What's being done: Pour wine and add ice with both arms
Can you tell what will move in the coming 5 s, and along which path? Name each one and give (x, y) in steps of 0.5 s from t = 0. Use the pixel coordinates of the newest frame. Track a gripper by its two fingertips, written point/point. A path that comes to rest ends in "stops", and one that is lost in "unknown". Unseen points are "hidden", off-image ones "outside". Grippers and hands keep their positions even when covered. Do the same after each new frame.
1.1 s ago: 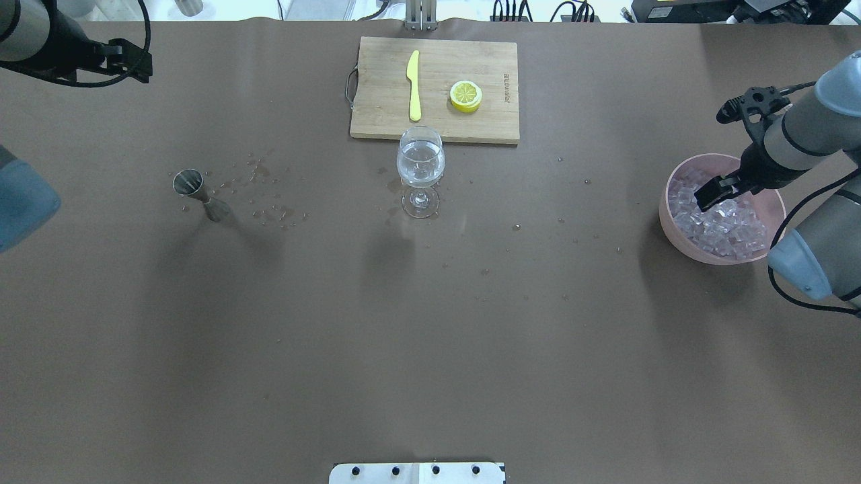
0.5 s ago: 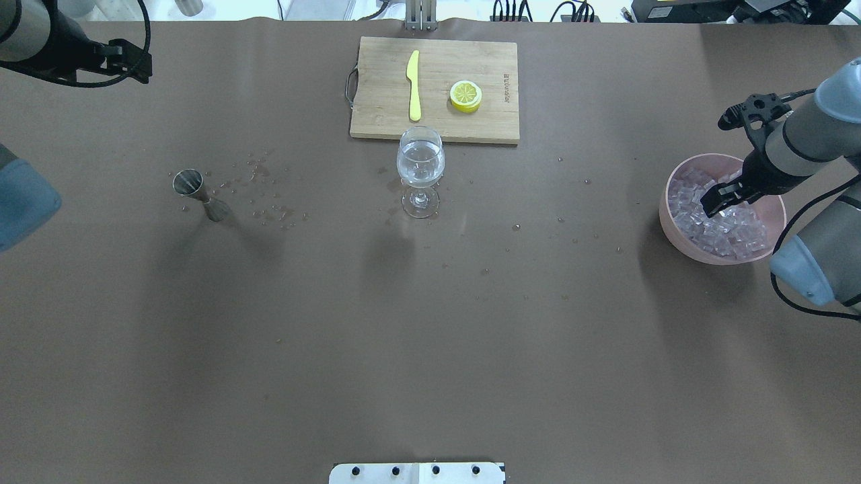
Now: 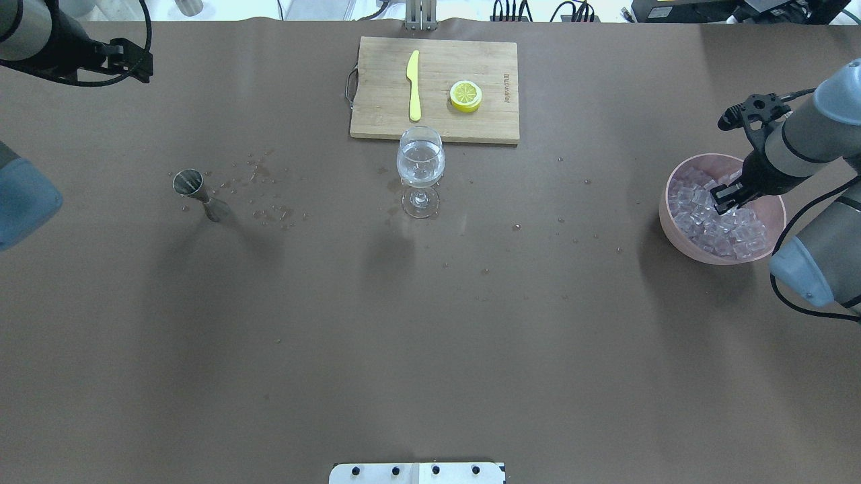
clear ice cube: (721, 210) (708, 185) (635, 124) (540, 114) (464, 109) (427, 123) (423, 128) (422, 143) (421, 161) stops
robot's left gripper: (80, 74)/(146, 77) (76, 72)/(143, 74) (18, 40)/(87, 58) outside/(29, 72) outside outside outside outside outside outside outside
robot's right gripper: (722, 201)/(737, 196) (696, 155)/(712, 151) (623, 121)/(640, 120) (529, 107)/(545, 109) (454, 98)/(469, 104) (425, 115)/(440, 121) (423, 117)/(438, 123) (409, 102)/(456, 122) (462, 58)/(515, 81) (604, 40)/(657, 54) (773, 72)/(831, 62)

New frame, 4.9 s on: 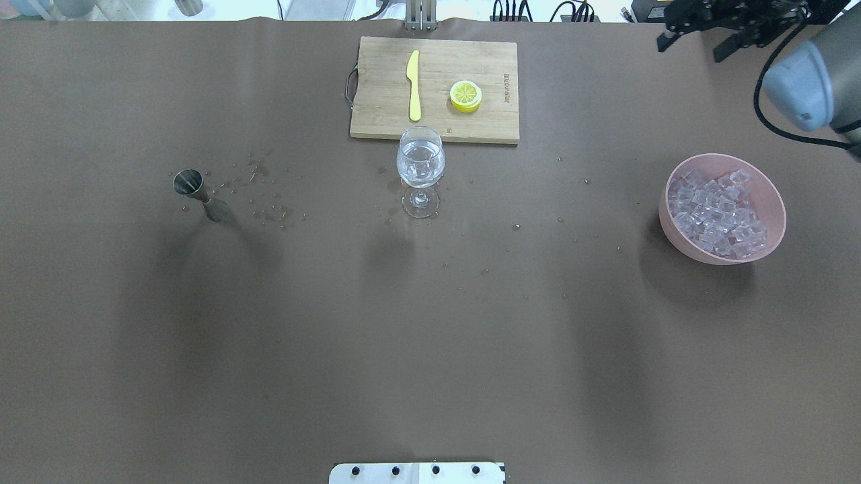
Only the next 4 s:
robot's right gripper: (748, 65)/(804, 60) outside outside outside outside outside stops

